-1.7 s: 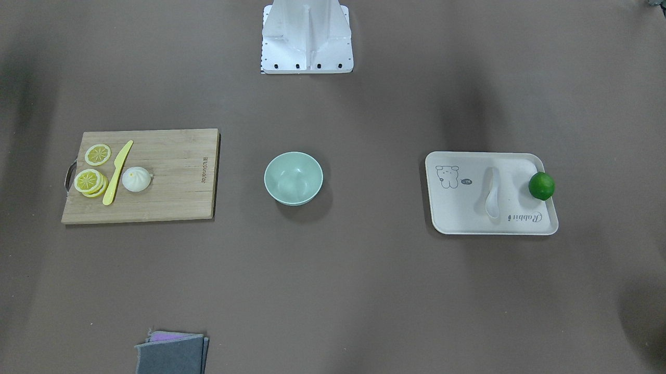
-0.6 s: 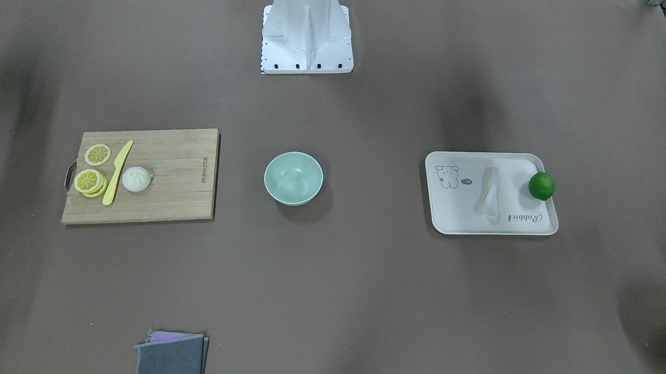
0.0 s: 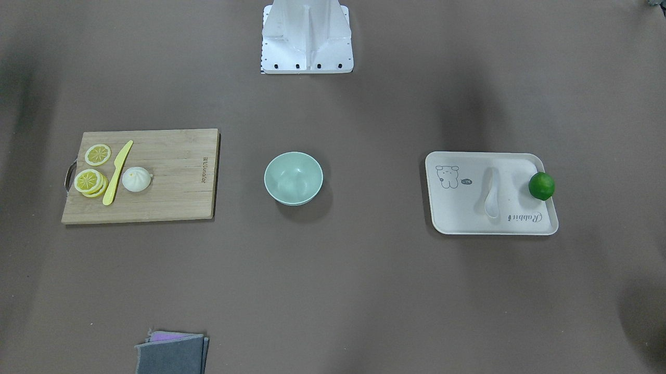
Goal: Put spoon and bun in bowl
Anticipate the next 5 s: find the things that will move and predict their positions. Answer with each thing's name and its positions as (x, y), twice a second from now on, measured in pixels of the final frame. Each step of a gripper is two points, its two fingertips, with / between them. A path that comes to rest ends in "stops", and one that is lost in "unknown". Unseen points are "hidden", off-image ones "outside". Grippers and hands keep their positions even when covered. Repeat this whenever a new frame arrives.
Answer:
robot's left gripper: outside outside outside outside outside outside (656, 151)/(615, 151) (574, 187)/(535, 178) (529, 198)/(493, 186) (514, 196)/(479, 186) (508, 190)/(482, 183)

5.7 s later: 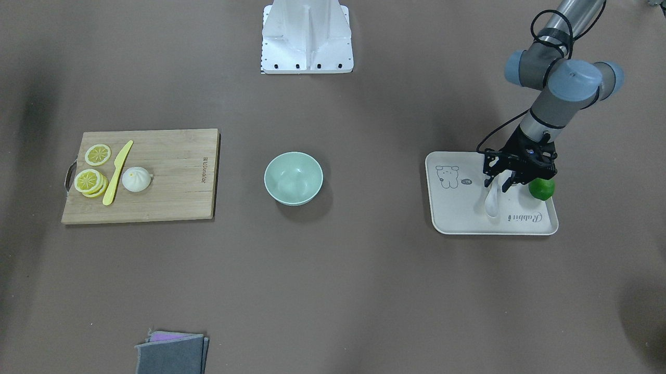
white spoon: (493, 194) (470, 194) (447, 194) (424, 194) (404, 193) (384, 192) (365, 191) (345, 186) (325, 180) (305, 174) (298, 171)
white bun: (136, 179) (136, 179) (136, 179) (136, 179) (137, 180) (138, 182) (138, 184) (159, 182) (186, 179) (213, 176) (245, 175)
robot's left gripper: (502, 188)/(483, 183) (496, 180)/(491, 178) (471, 168)/(466, 166) (425, 175)/(419, 173) (403, 179)/(397, 177) (395, 179)/(389, 178) (358, 170)/(351, 169) (315, 152)/(309, 150) (298, 158)/(292, 157) (296, 162)/(289, 161) (331, 172)/(294, 163)
robot's right gripper: outside outside (24, 165)/outside (115, 176)/(74, 185) (152, 173)/(114, 181) (147, 179)/(130, 182) (150, 183)/(137, 186) (173, 185)/(166, 186) (197, 181)/(190, 182) (215, 175)/(208, 177) (258, 167)/(251, 169)

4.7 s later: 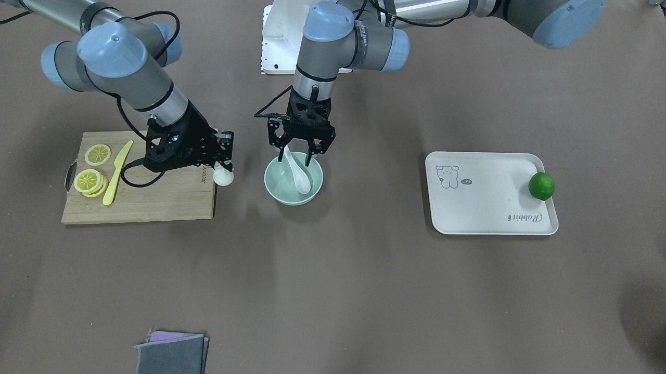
white bun: (223, 175) (257, 176) (291, 177) (290, 182) stops
robot's left gripper: (304, 165)/(285, 161) (354, 177)/(315, 166) (441, 182)/(402, 168) (493, 187)/(451, 175) (520, 191)/(477, 180) (523, 191)/(480, 180) (572, 188)/(526, 179) outside/(647, 154) outside outside outside
robot's right gripper: (229, 172)/(222, 173) (274, 168)/(267, 169) (300, 175)/(293, 177) (314, 174)/(290, 178) (303, 163)/(263, 168) (286, 164)/(246, 167) (164, 181)/(116, 181) (9, 175)/outside outside outside outside

